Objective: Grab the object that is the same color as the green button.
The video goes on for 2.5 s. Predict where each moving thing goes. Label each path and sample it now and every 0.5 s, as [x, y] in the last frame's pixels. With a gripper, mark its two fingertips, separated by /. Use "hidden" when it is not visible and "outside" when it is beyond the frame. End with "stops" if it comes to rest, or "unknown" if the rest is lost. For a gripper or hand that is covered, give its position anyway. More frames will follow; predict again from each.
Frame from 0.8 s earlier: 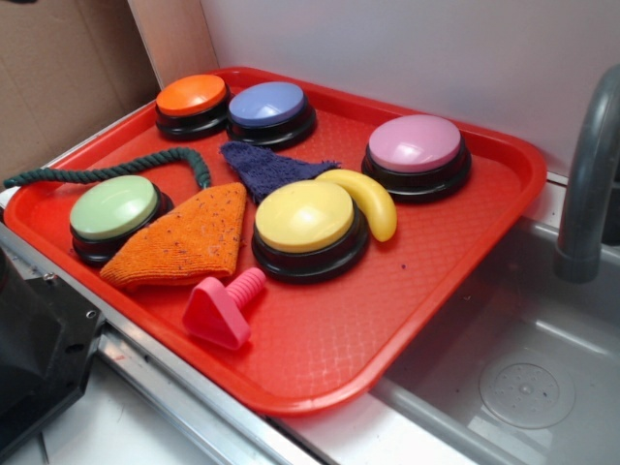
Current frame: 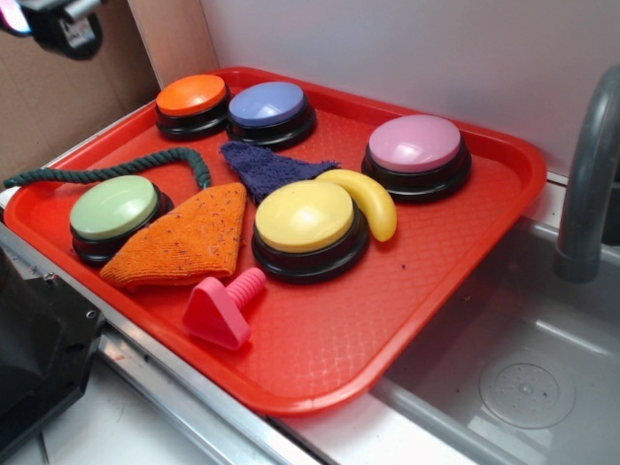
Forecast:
robot's right gripper: [35, 38]/[83, 56] [76, 79]/[123, 98] [118, 136]/[159, 149] [137, 155]/[176, 170] [150, 158]/[175, 169] [151, 164]/[164, 170]

